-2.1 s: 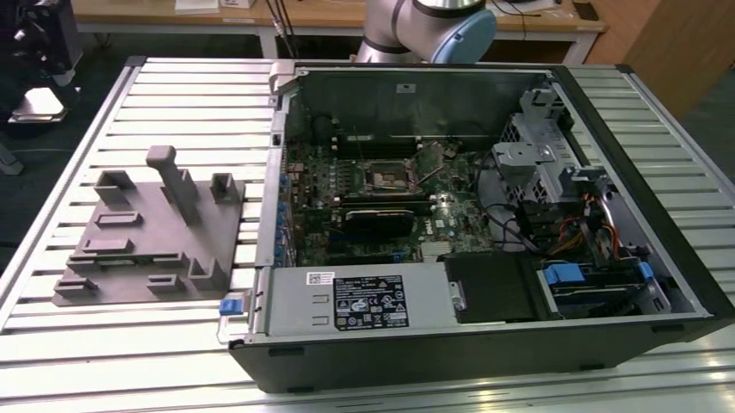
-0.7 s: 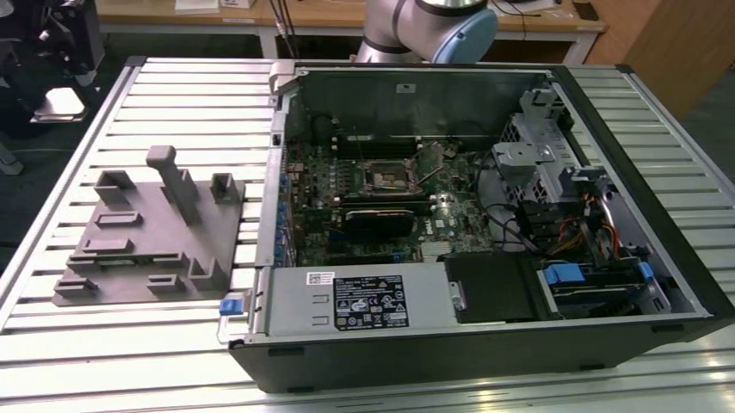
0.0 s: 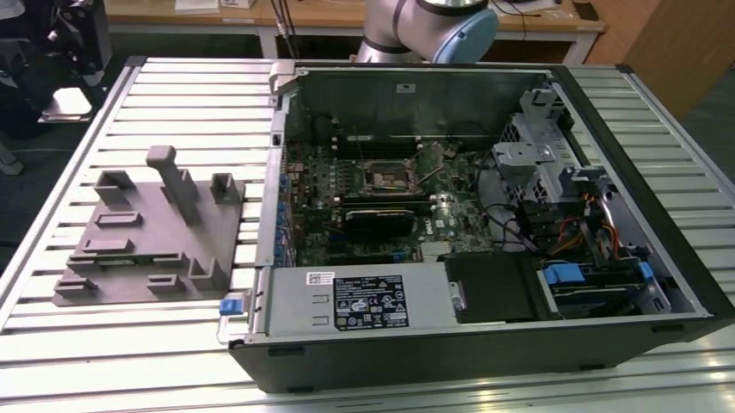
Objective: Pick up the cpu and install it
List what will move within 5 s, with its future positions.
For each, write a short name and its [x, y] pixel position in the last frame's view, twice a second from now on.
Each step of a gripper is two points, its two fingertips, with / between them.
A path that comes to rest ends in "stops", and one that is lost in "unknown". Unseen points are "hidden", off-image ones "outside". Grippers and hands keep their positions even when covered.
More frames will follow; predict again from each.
silver square cpu: [68, 104] [73, 104] [78, 104] [84, 104] [90, 104] [97, 104] [104, 104] [110, 104] [115, 104] [120, 104] [128, 104]
gripper: [106, 117]/[61, 118] [112, 117]/[67, 118] [116, 117]/[71, 118] [121, 117]/[77, 118] [128, 117]/[83, 118] [135, 117]/[90, 118] [142, 117]/[97, 118] [146, 117]/[101, 118] [150, 117]/[105, 118] [154, 117]/[110, 117] [159, 117]/[115, 117]

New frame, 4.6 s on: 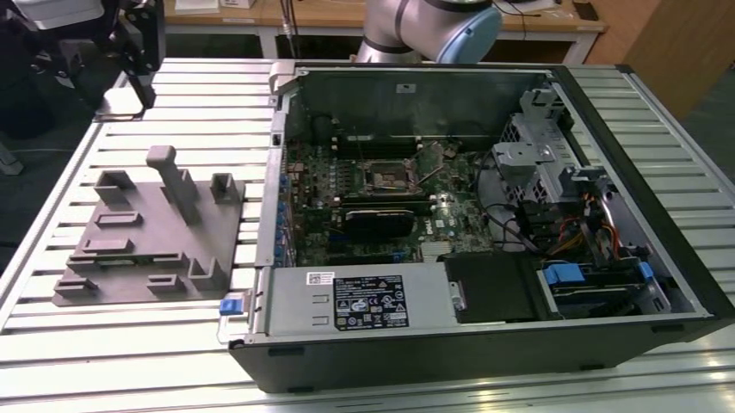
silver square cpu: [121, 104] [130, 104] [140, 104] [149, 104] [159, 103] [164, 103] [168, 103] [172, 103] [176, 103] [180, 103] [185, 103]
gripper: [155, 117]/[111, 117] [161, 117]/[117, 117] [170, 117]/[126, 117] [182, 117]/[138, 118] [192, 117]/[149, 118] [200, 117]/[156, 118] [203, 117]/[160, 118] [207, 117]/[164, 118] [208, 117]/[165, 118] [211, 117]/[169, 118] [215, 117]/[172, 118]

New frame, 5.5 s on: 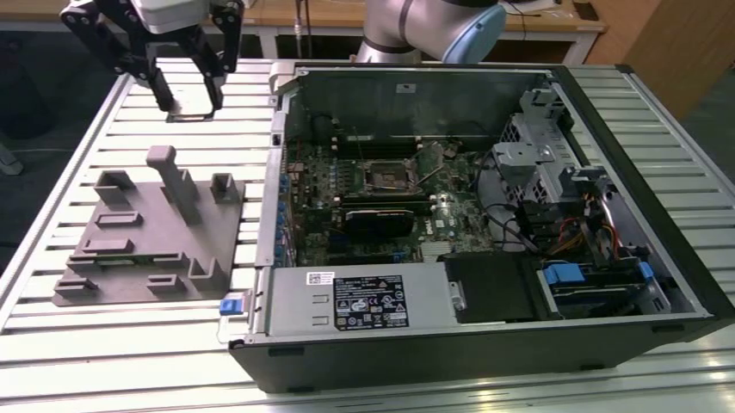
silver square cpu: [189, 103] [200, 104] [215, 104] [237, 105] [258, 106] [276, 106] [295, 106] [314, 106] [332, 107] [346, 106] [356, 103]
gripper: [221, 117]/[178, 118] [229, 117]/[187, 118] [245, 117]/[203, 118] [265, 117]/[224, 118] [284, 118]/[244, 119] [303, 119]/[263, 120] [320, 119]/[281, 119] [337, 118]/[298, 119] [351, 118]/[313, 119] [365, 117]/[328, 118] [375, 115]/[338, 116]

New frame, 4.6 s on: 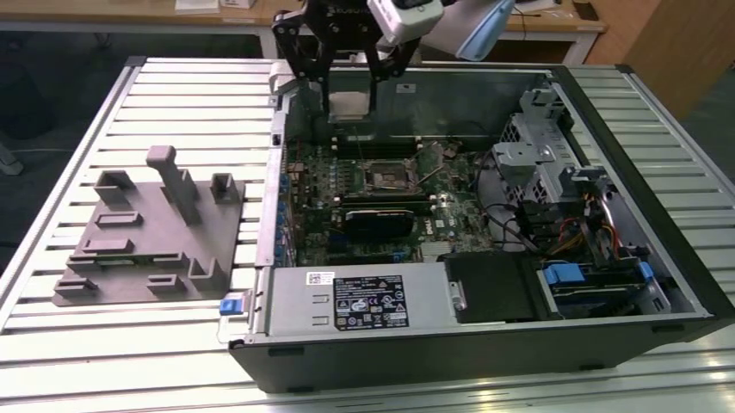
silver square cpu: [349, 106] [358, 103] [368, 101] [379, 99] [390, 98] [402, 97] [413, 96] stops
gripper: [368, 117]/[330, 118] [376, 114]/[339, 115] [383, 111]/[347, 112] [394, 109]/[358, 110] [408, 107]/[373, 108] [421, 107]/[386, 107] [427, 107]/[392, 108] stops

